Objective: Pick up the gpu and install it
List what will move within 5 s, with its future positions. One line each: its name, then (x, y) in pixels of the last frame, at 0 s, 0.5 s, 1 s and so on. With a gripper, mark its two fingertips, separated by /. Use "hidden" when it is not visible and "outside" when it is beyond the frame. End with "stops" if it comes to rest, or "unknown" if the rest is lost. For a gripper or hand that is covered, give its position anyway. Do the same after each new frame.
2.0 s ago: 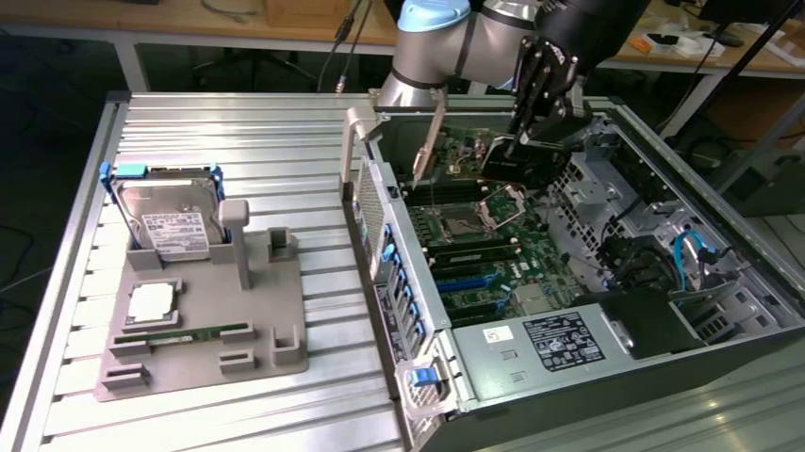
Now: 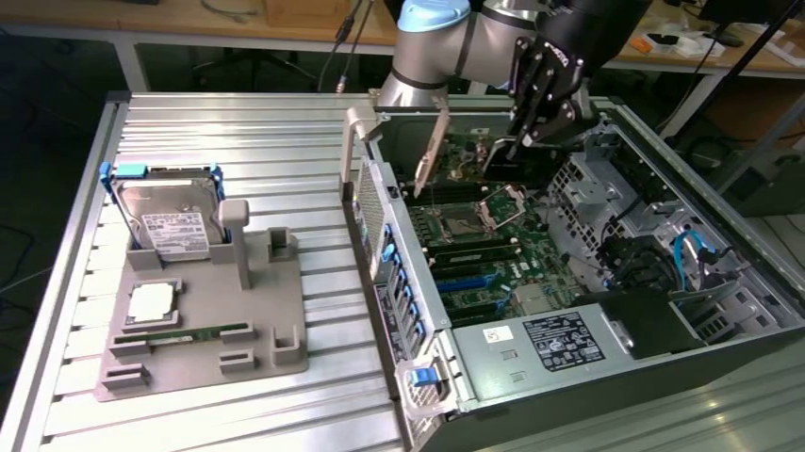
green graphics card with black cooler: (488, 157) (489, 159) (491, 160) (492, 162) (493, 163) (493, 165) (493, 167) (493, 168) (492, 171) (491, 175) (490, 178)
gripper: (511, 145)/(517, 156) (513, 146)/(519, 157) (515, 147)/(521, 158) (515, 149)/(521, 160) (515, 151)/(521, 162) (515, 153)/(520, 164) (514, 155)/(520, 166) (514, 156)/(520, 167) (513, 158)/(519, 169) (511, 162)/(517, 172) (510, 164)/(516, 175)

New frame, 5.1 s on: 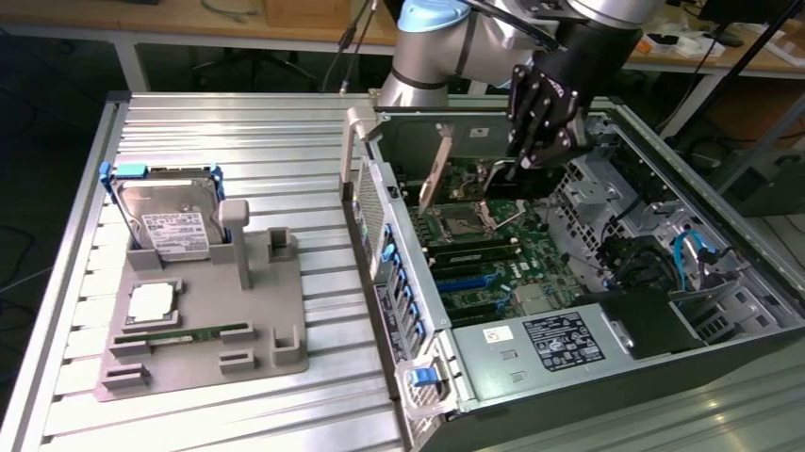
green graphics card with black cooler: (489, 178) (489, 179) (488, 181) (487, 183) (486, 186) (486, 189) (484, 197) (482, 206) (480, 214) (480, 218) (479, 221)
gripper: (510, 165)/(515, 176) (509, 168)/(514, 178) (508, 169)/(514, 179) (508, 169)/(514, 179) (508, 169)/(514, 180) (506, 175)/(512, 186) (503, 185)/(509, 195) (503, 195)/(508, 205) (501, 202)/(506, 213) (499, 206)/(504, 217) (498, 212)/(503, 223)

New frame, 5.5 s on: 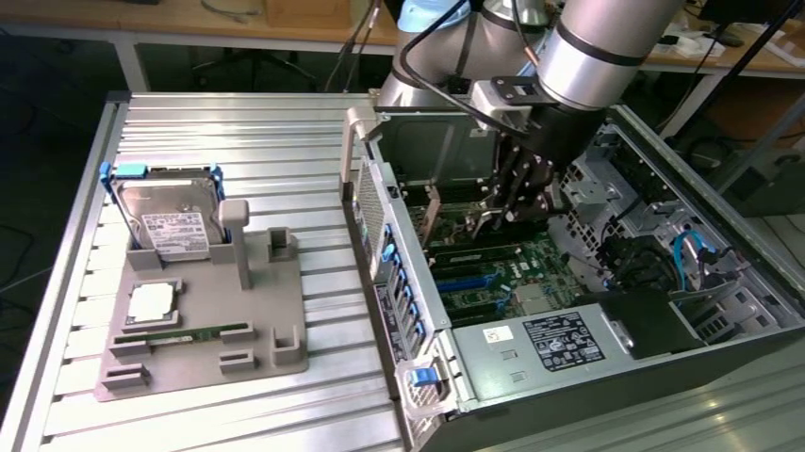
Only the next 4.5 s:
green graphics card with black cooler: (478, 225) (477, 230) (476, 236) (475, 242) (473, 248) (471, 252) (468, 256) (465, 260) stops
gripper: (497, 215)/(502, 226) (498, 220)/(504, 231) (499, 225)/(504, 237) (497, 230)/(502, 241) (493, 236)/(499, 247) (490, 241)/(495, 252) (484, 247)/(489, 258) (477, 253)/(482, 264) stops

